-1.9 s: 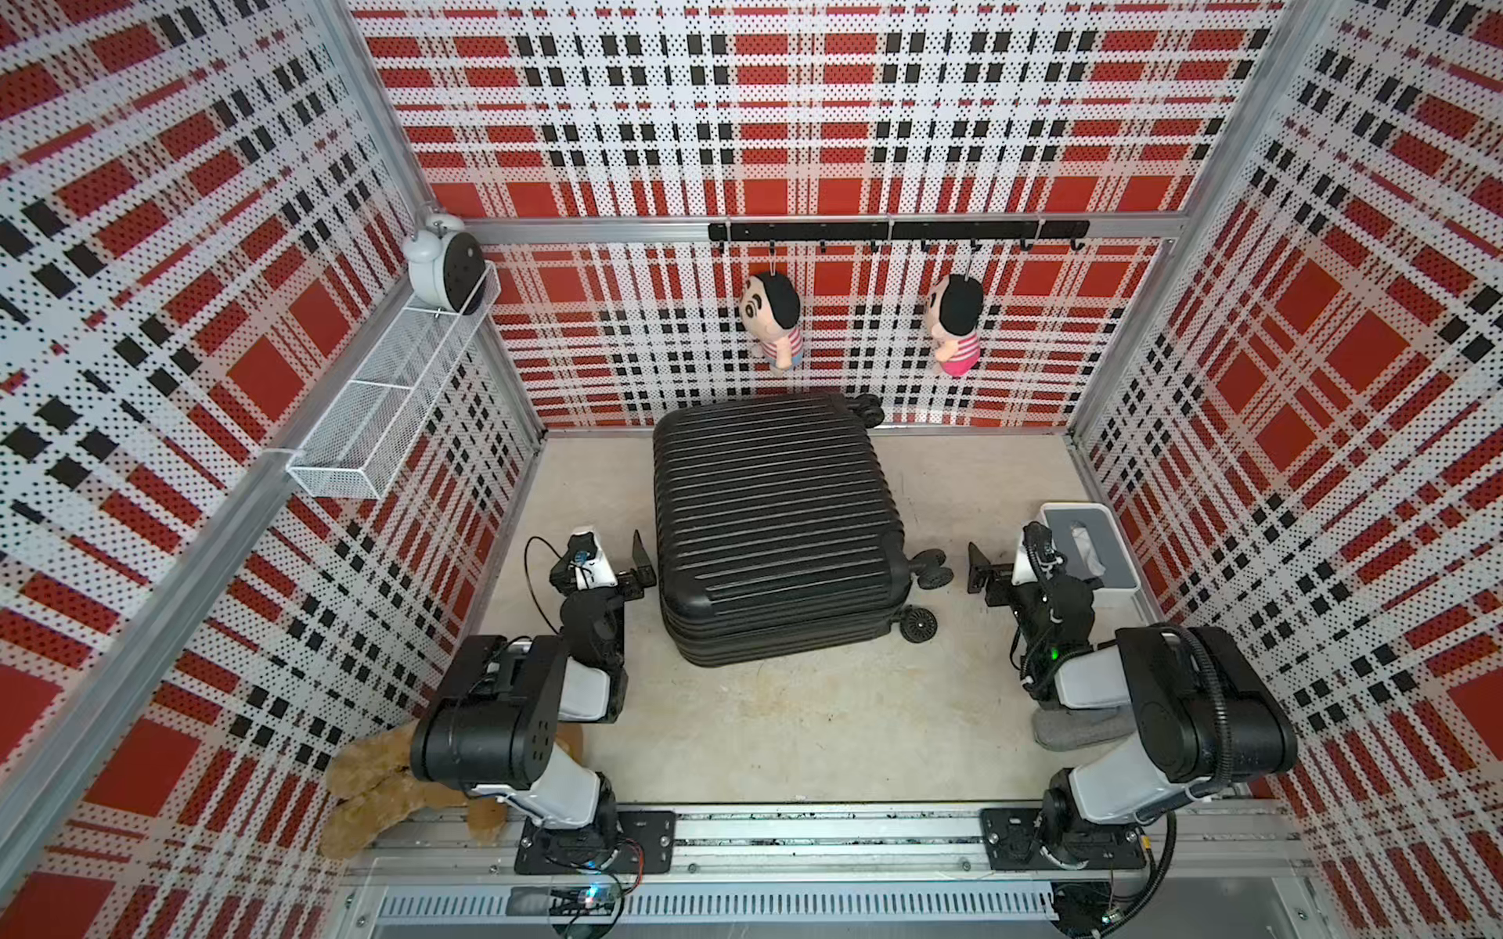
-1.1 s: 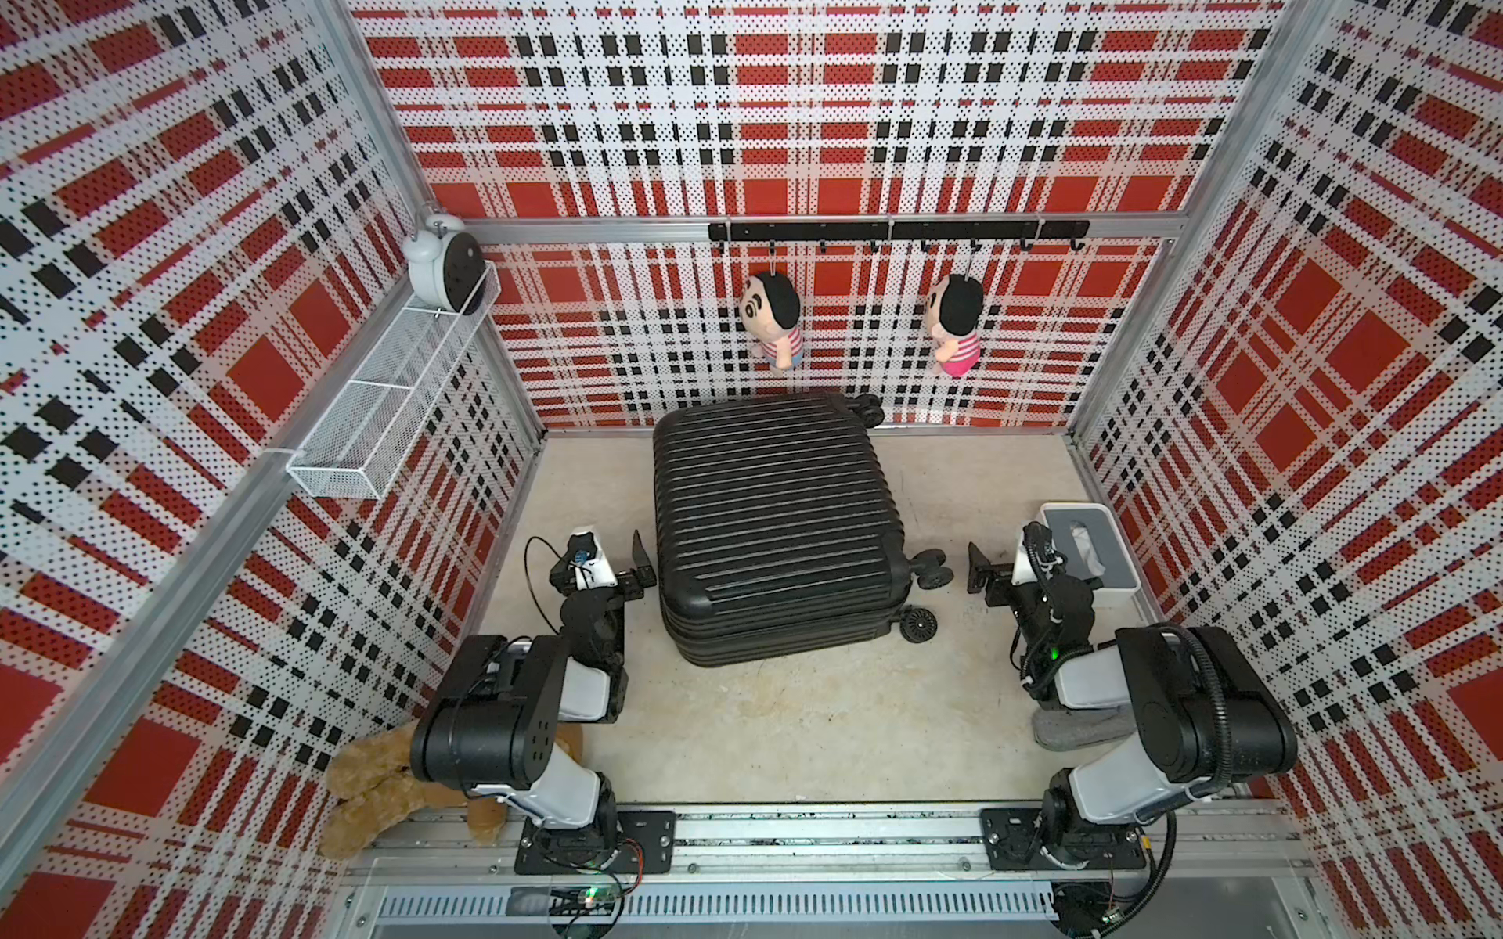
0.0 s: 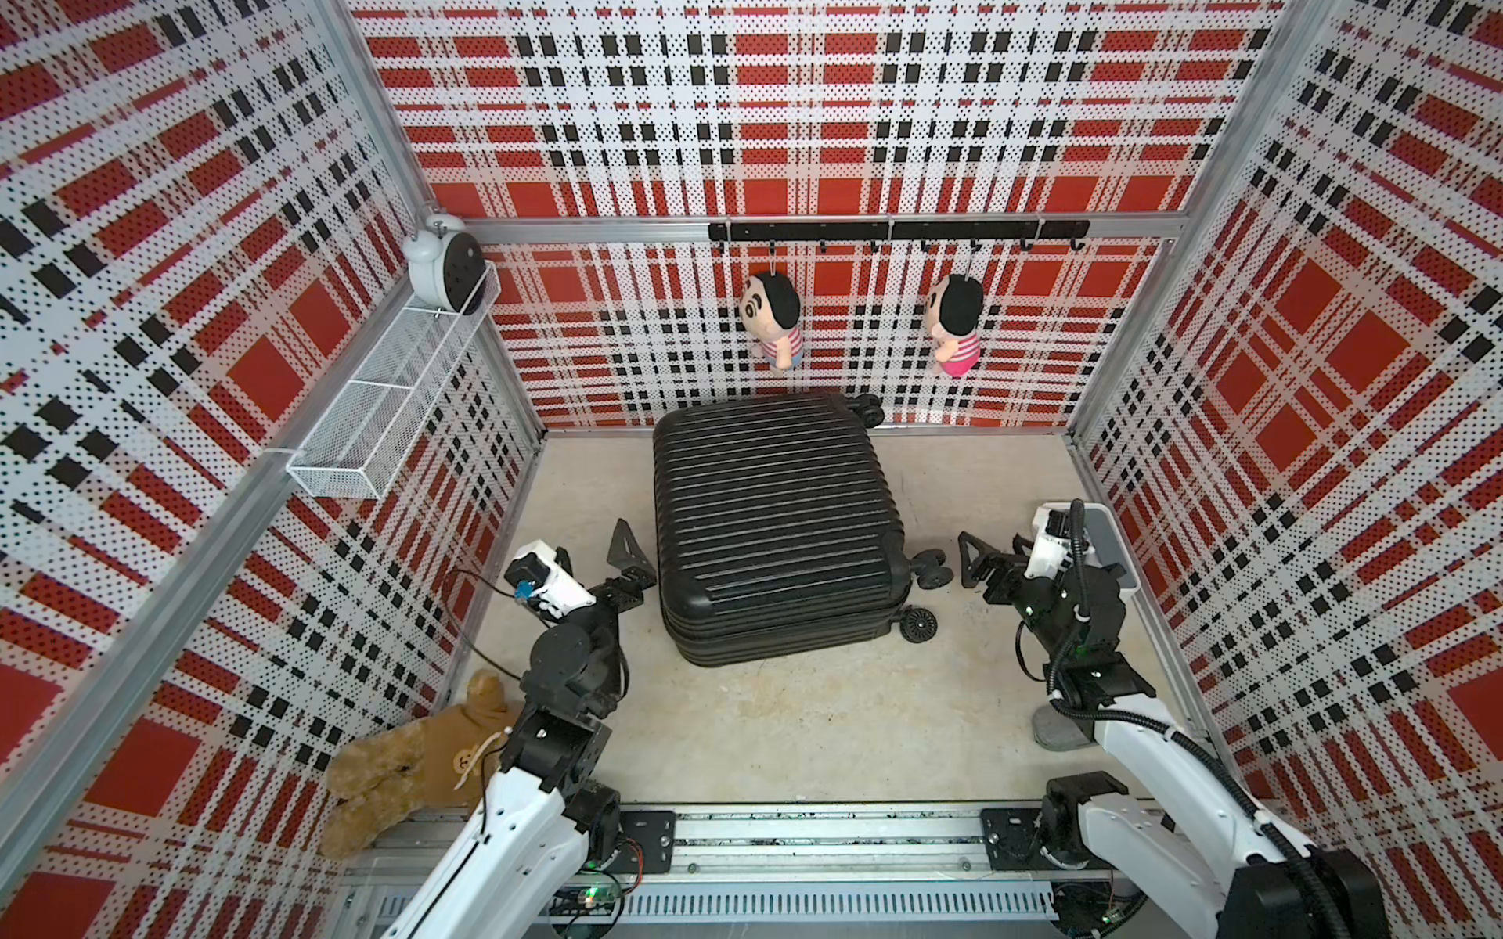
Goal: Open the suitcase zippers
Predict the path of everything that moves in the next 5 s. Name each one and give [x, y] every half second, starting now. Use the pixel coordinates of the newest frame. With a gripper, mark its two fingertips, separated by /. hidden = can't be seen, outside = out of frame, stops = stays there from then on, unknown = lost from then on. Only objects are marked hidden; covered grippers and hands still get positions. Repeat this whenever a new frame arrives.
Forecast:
black hard-shell suitcase: [782, 528] [782, 528] [782, 528] [779, 528] [754, 528] stops
robot's left gripper: [565, 549]/[624, 522] [615, 574]/[663, 550] [706, 595]/[769, 583] [734, 569]/[794, 558] [685, 564]/[741, 544] [665, 565]/[718, 543] [658, 559]/[712, 538] [648, 556]/[701, 534] stops
robot's right gripper: [962, 535]/[1013, 541] [943, 580]/[983, 582] [929, 601]/[963, 604] [911, 574]/[935, 571] [852, 594]/[876, 577] [885, 638]/[907, 622] [866, 630]/[883, 615] [854, 628]/[867, 611] [848, 611]/[854, 602] [849, 621]/[851, 618] [852, 628]/[853, 625]

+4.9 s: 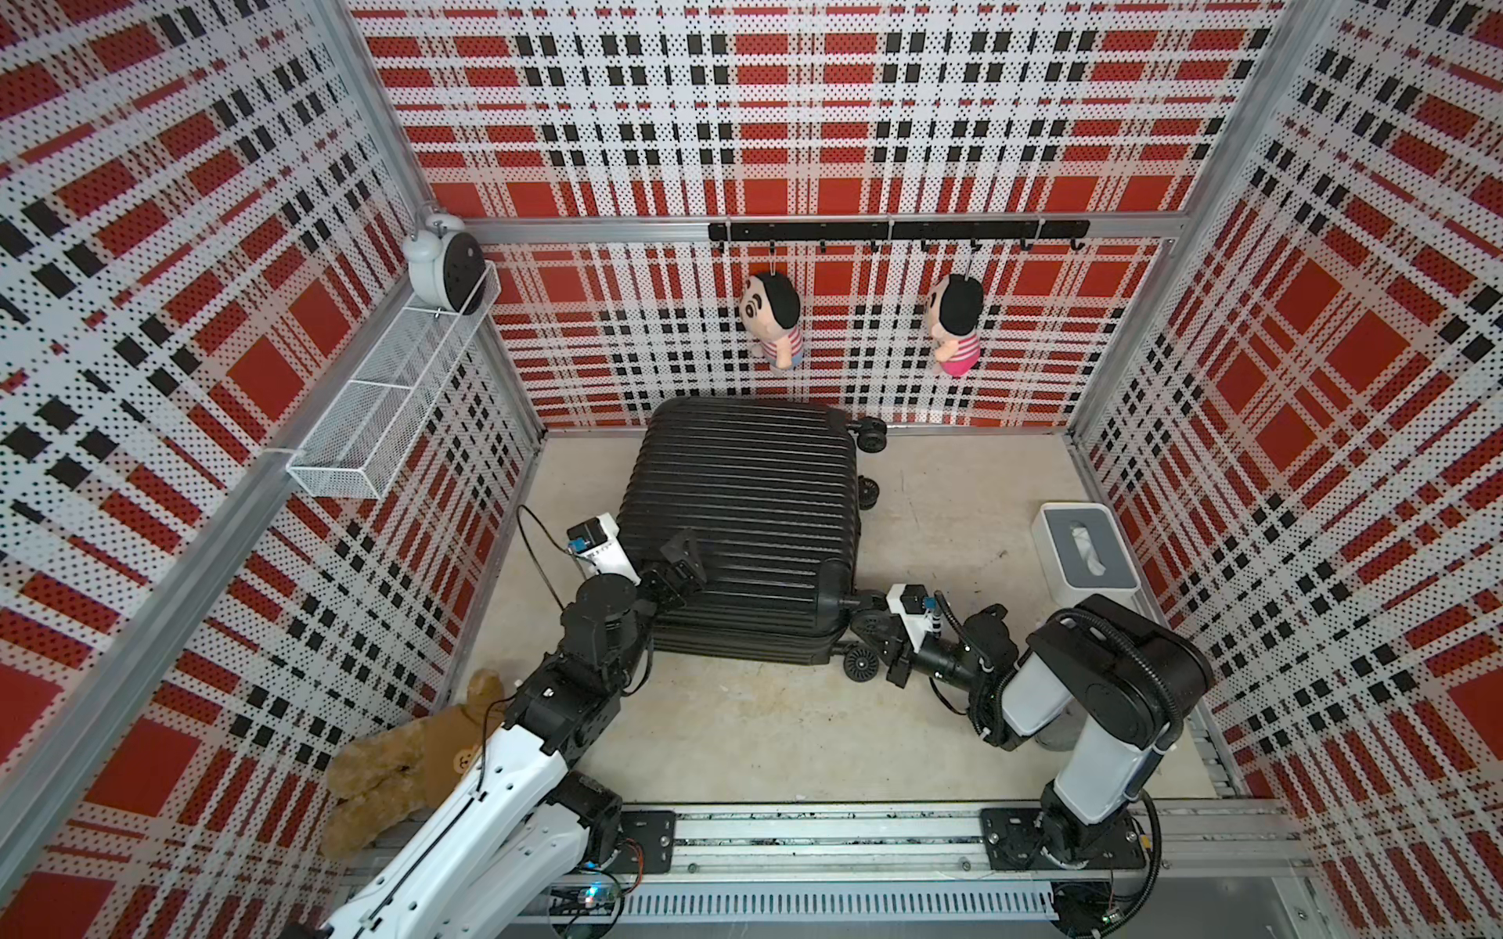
robot's left gripper: [639, 556]/[691, 533] [616, 561]/[669, 533] [561, 576]/[608, 536] [584, 577]/[625, 541] [591, 578]/[632, 543] [544, 579]/[574, 539] [560, 585]/[581, 551] [568, 574]/[588, 541] [603, 570]/[625, 542] [584, 585]/[616, 543] [576, 605]/[599, 565]
robot's right gripper: [851, 627]/[853, 625] [850, 634]/[851, 631] [848, 642]/[850, 640] [844, 659]/[846, 656] [844, 664]/[846, 661] [855, 666]/[857, 664] [848, 674]/[850, 671] stops

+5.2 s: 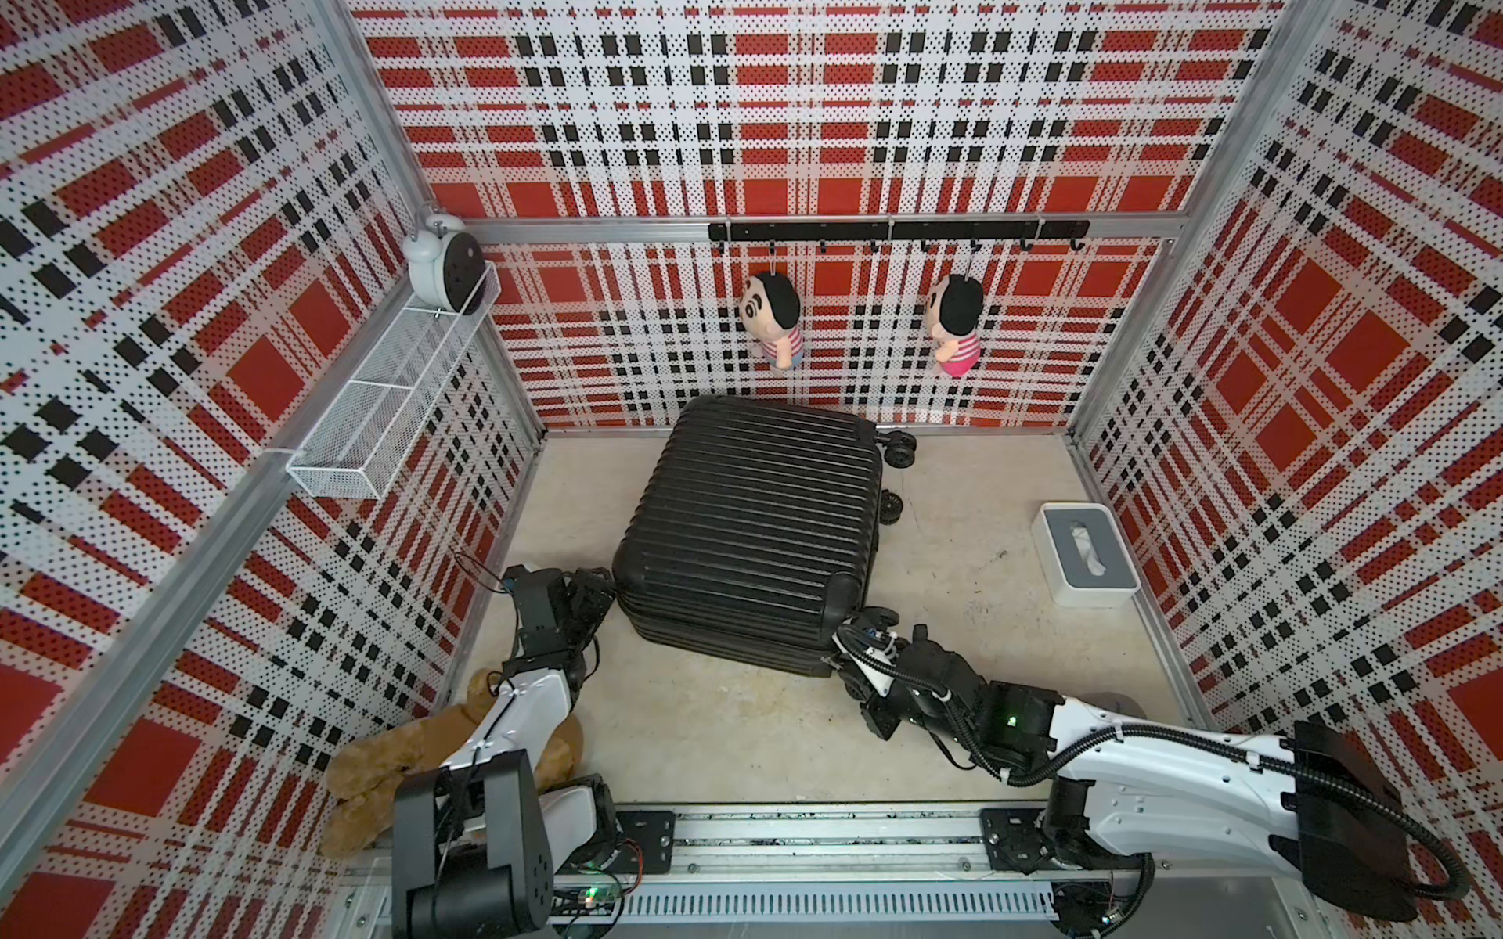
black hard-shell suitcase: [756, 533] [780, 531] [817, 531] [849, 530] [856, 529] [860, 528] [860, 528] [848, 530] [800, 534] [751, 516] [762, 503]
robot's left gripper: [592, 598]/[608, 571] [624, 604]/[639, 583] [677, 621]/[693, 602] [744, 669]/[767, 654] [688, 618]/[711, 594] [710, 575]/[722, 552] [731, 550]/[735, 535] [723, 551]/[724, 545] [683, 605]/[685, 598] [675, 613]/[679, 605] [711, 599]/[717, 591]
robot's right gripper: [840, 673]/[842, 671] [853, 670]/[855, 668] [854, 665]/[857, 663] [847, 667]/[849, 665] [846, 667]/[849, 665] [845, 667]/[847, 665] [845, 667]/[847, 665] [848, 666]/[851, 664] [854, 671]/[857, 669] [859, 615]/[862, 613] [880, 563]/[882, 563]

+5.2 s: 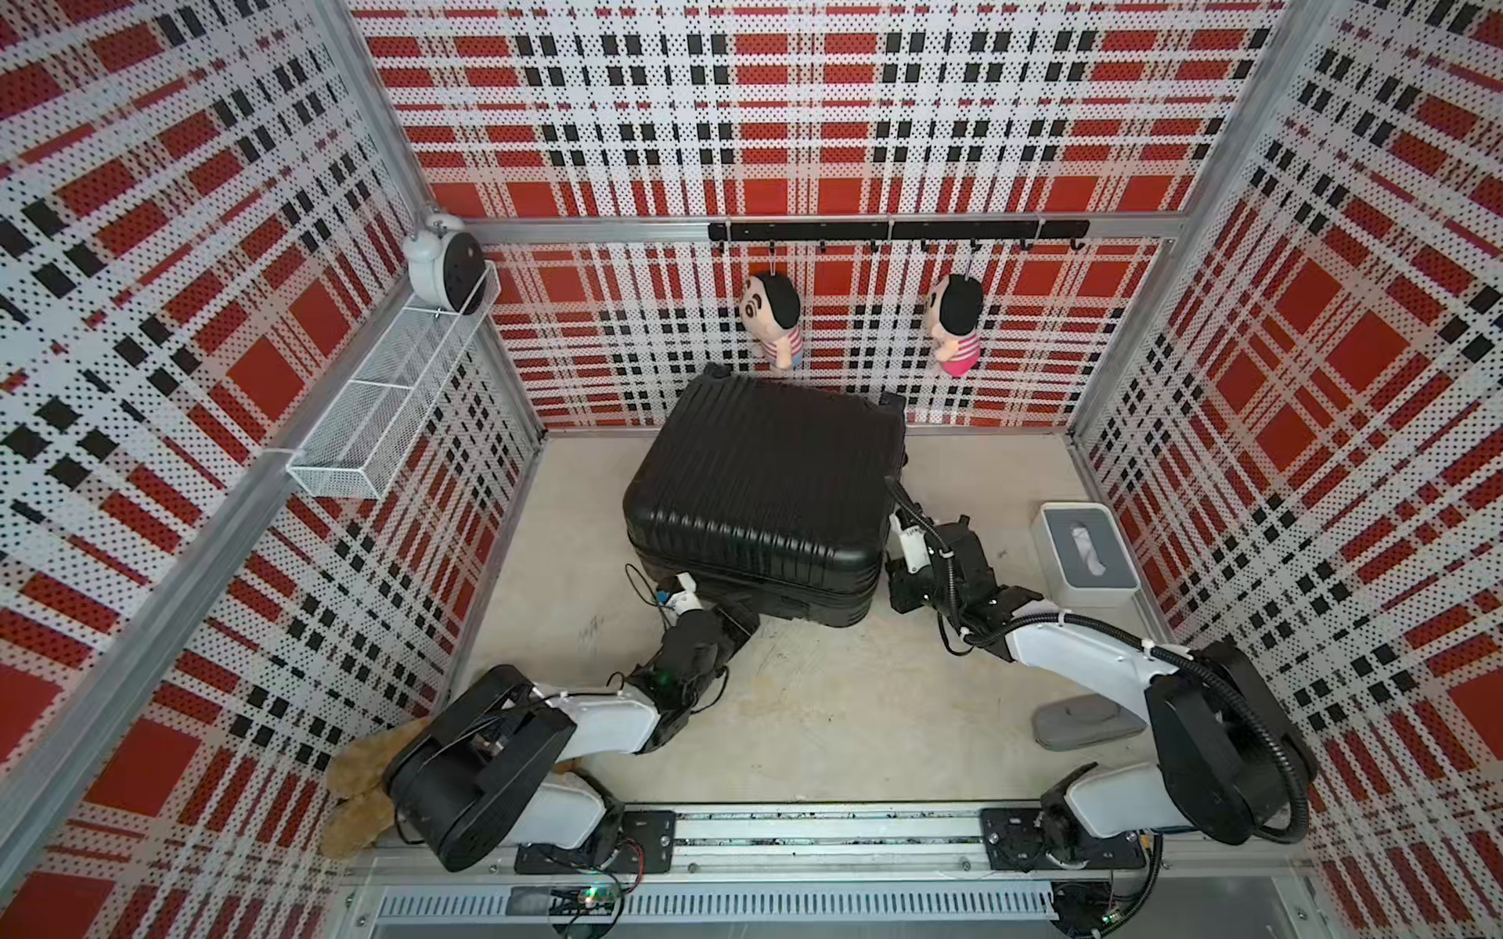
black hard-shell suitcase: [766, 498] [766, 500] [766, 500] [766, 500] [766, 500] [766, 500] [766, 500] [770, 500] [793, 503] [828, 507] [843, 509]
robot's left gripper: [737, 607]/[752, 590] [746, 605]/[771, 588] [816, 587]/[847, 578] [821, 590]/[851, 582] [790, 579]/[820, 567] [638, 525]/[676, 492] [591, 493]/[622, 455] [620, 493]/[650, 462] [648, 516]/[684, 489] [718, 550]/[759, 532] [692, 550]/[727, 527]
robot's right gripper: [885, 568]/[887, 567] [883, 583]/[886, 582] [884, 598]/[886, 597] [871, 624]/[873, 622] [852, 633]/[854, 631] [851, 633]/[854, 632] [850, 634]/[852, 632] [852, 634]/[854, 632] [880, 631]/[883, 629] [926, 620]/[929, 620] [913, 623]/[916, 622]

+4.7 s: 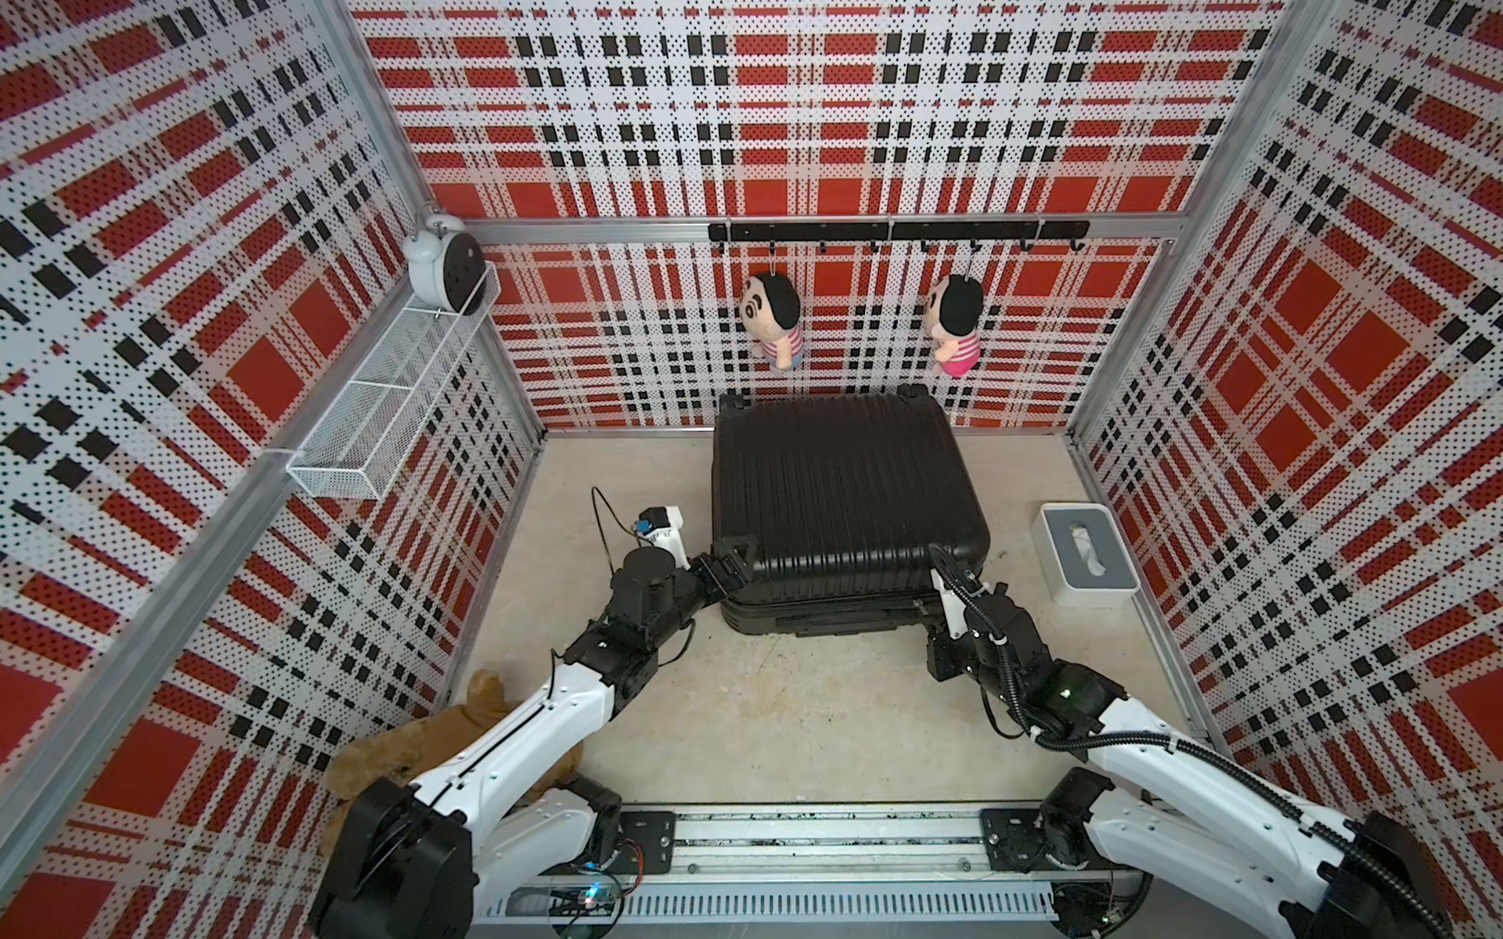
robot's left gripper: [713, 558]/[753, 539] [682, 550]/[713, 525] [680, 561]/[702, 536] [693, 558]/[716, 535] [694, 558]/[717, 535] [694, 561]/[717, 538] [690, 573]/[712, 551] [685, 560]/[703, 537] [687, 548]/[703, 526] [693, 530]/[708, 511] [699, 534]/[709, 521]
robot's right gripper: [923, 621]/[926, 620] [907, 624]/[910, 623] [892, 627]/[895, 626] [878, 631]/[880, 630] [846, 633]/[849, 632] [818, 634]/[820, 633] [798, 633]/[800, 631] [773, 628]/[775, 626] [751, 621]/[753, 618] stops

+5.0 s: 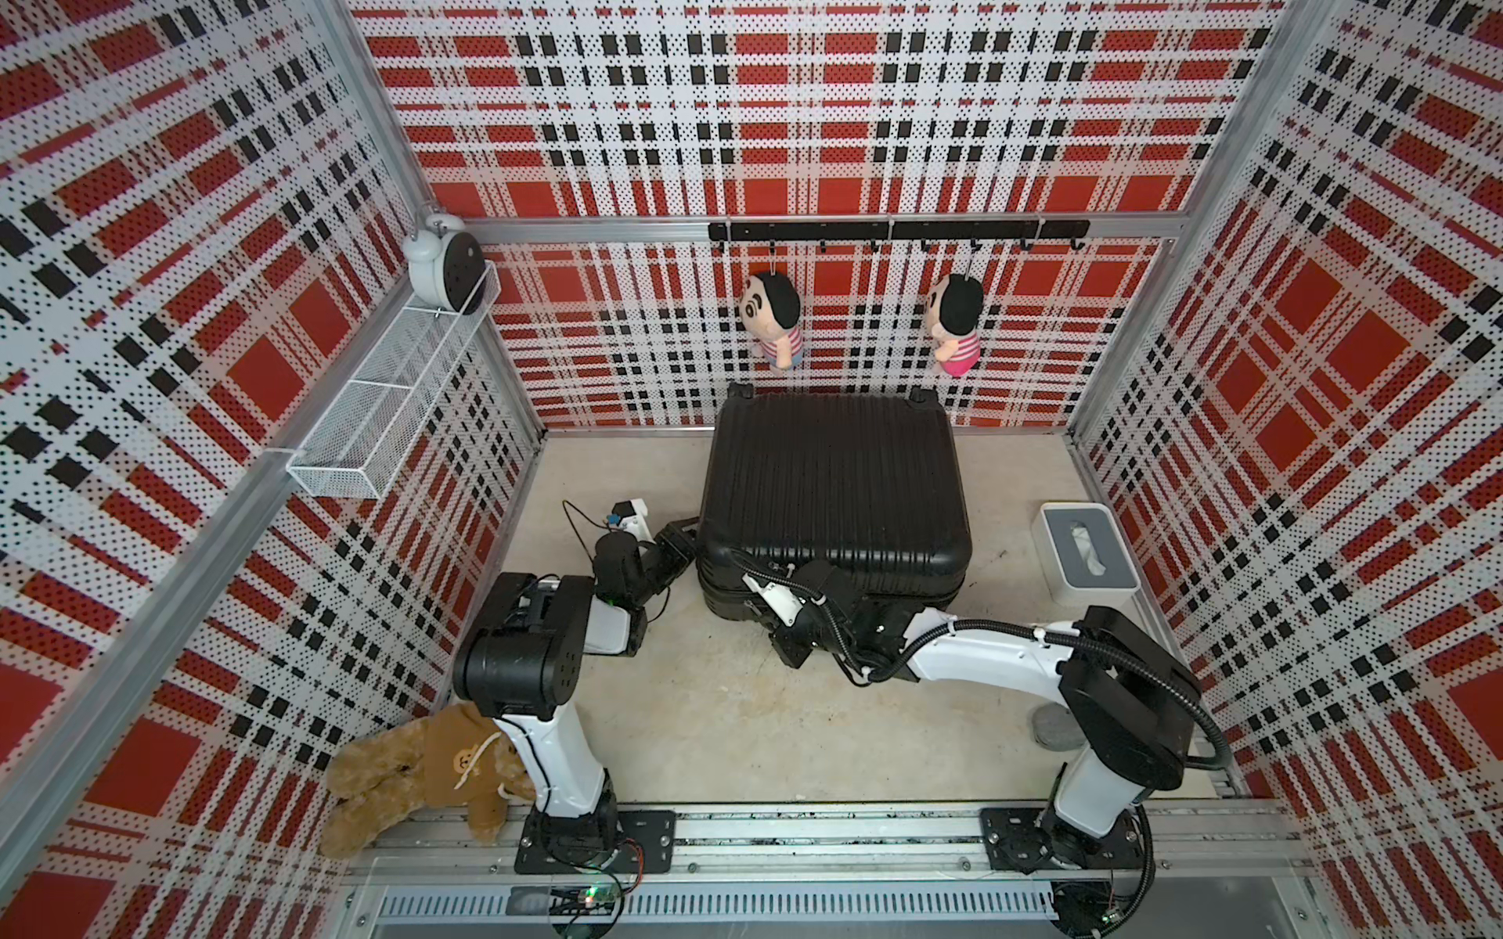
black hard-shell suitcase: [834, 507] [870, 502] stops
robot's left gripper: [699, 536]/[709, 524] [749, 579]/[762, 568] [749, 582]/[762, 569] [719, 459]/[732, 439] [734, 421]/[745, 395] [745, 423]/[752, 398] [750, 423]/[752, 406] [733, 419]/[733, 411] [705, 427]/[705, 422] [676, 442]/[676, 426] [720, 422]/[721, 398]
robot's right gripper: [761, 622]/[762, 620] [822, 636]/[824, 633] [841, 635]/[843, 633] [837, 635]/[839, 634] [836, 635]/[839, 633] [836, 635]/[838, 633] [833, 634]/[835, 632] stops

